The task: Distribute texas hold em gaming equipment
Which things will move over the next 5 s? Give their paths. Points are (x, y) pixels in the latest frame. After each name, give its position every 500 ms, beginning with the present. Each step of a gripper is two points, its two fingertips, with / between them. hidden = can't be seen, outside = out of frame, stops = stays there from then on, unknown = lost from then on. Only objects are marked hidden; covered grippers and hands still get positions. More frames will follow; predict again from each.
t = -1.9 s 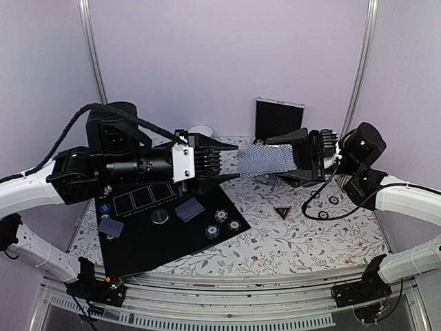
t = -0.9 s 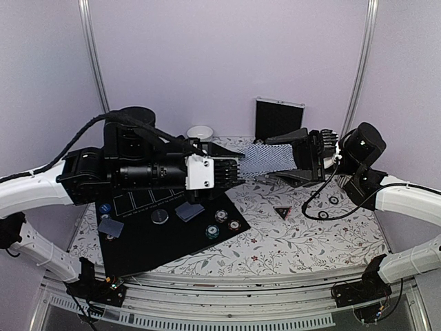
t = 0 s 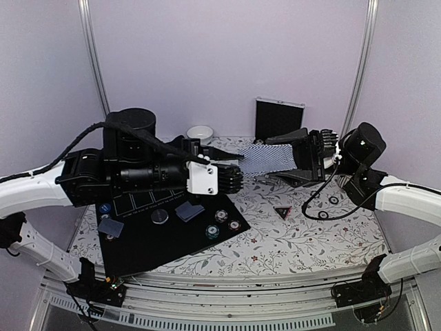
blue-backed playing card: (266, 159) (266, 159) (266, 159) (266, 159) (265, 158) (264, 156) (264, 155) (265, 153) (254, 126) hidden hidden
robot's left gripper: (243, 158)/(243, 175) (240, 163)/(240, 169) (237, 162)/(237, 174) (237, 163)/(237, 172) (237, 163)/(237, 170) (238, 158)/(238, 163) (240, 156)/(241, 164) (246, 156)/(246, 161) (243, 149)/(243, 149) (179, 90)/(179, 90) (124, 170)/(124, 170)

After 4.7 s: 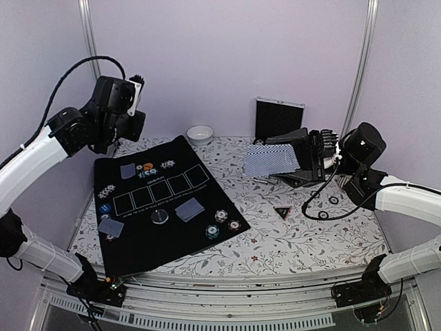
blue-backed playing card: hidden hidden hidden (106, 221) (104, 220) (105, 222) (106, 224) (108, 231) stops
robot's left gripper: (134, 118)/(134, 118) (118, 184)/(118, 184) (109, 204)/(109, 204) (104, 222)/(104, 222) (106, 223)/(106, 223) (111, 221)/(111, 221) (107, 223)/(114, 223) (100, 222)/(124, 222) (111, 188)/(140, 184) (164, 121)/(180, 140) (234, 161)/(237, 198)

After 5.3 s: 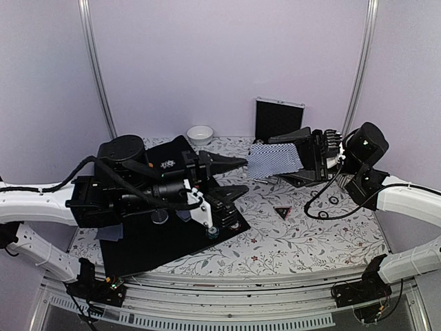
queen of hearts card: (275, 159) (276, 158) (276, 157) (277, 158) (265, 148) (197, 82) (127, 111) (117, 180) (122, 199) (120, 202) (120, 205)
robot's left gripper: (246, 162)/(248, 187) (251, 158)/(252, 169) (253, 164)/(253, 164) (254, 165)/(254, 165) (253, 154)/(253, 154) (217, 89)/(217, 89) (113, 121)/(113, 121) (109, 186)/(109, 186) (112, 198)/(112, 198) (108, 200)/(108, 200) (112, 209)/(112, 209)

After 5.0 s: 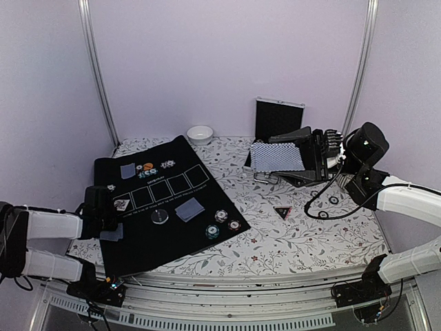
robot's left gripper: (113, 210)/(113, 210) (116, 209)/(116, 209) (119, 206)/(119, 193) (126, 150)/(140, 143) (121, 180)/(144, 183) (117, 192)/(138, 193) (120, 200)/(137, 200) (110, 201)/(124, 199) (113, 200)/(126, 195) (115, 202)/(128, 196) (111, 197)/(126, 190)

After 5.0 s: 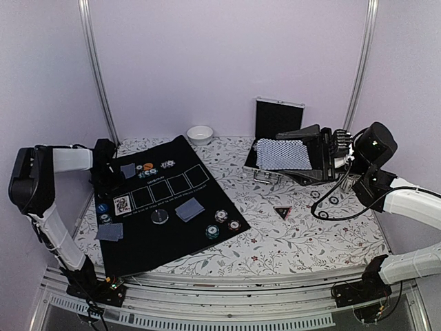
robot's left gripper: (111, 196)/(125, 189) (110, 206)/(120, 201) (114, 215)/(114, 215) (115, 215)/(115, 215) (118, 212)/(118, 212) (114, 210)/(114, 210) (107, 205)/(107, 205) (110, 204)/(110, 204) (112, 200)/(112, 200) (114, 198)/(114, 198) (117, 138)/(129, 134)

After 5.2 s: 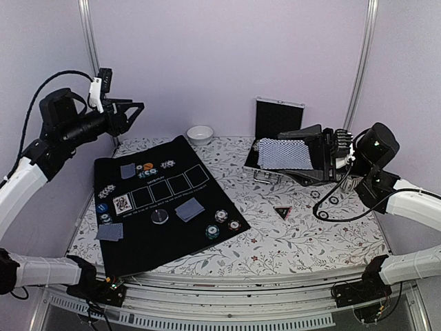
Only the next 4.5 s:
deck of blue-backed playing cards: (285, 154) (285, 154) (285, 154) (284, 154) (283, 154) (282, 154) (281, 154) (281, 154) (280, 160) (278, 255)
blue-backed playing card: (285, 154) (285, 154) (285, 154) (284, 154) (283, 154) (282, 154) (280, 153) (278, 152) (277, 150) (273, 142)
robot's left gripper: (133, 103)/(143, 106) (227, 140)/(223, 184) (272, 141)/(263, 188) (287, 152)/(279, 190) (280, 155)/(273, 190) (272, 154)/(264, 194) (258, 153)/(253, 186) (257, 153)/(255, 171) (257, 160)/(257, 161) (249, 149)/(249, 149)

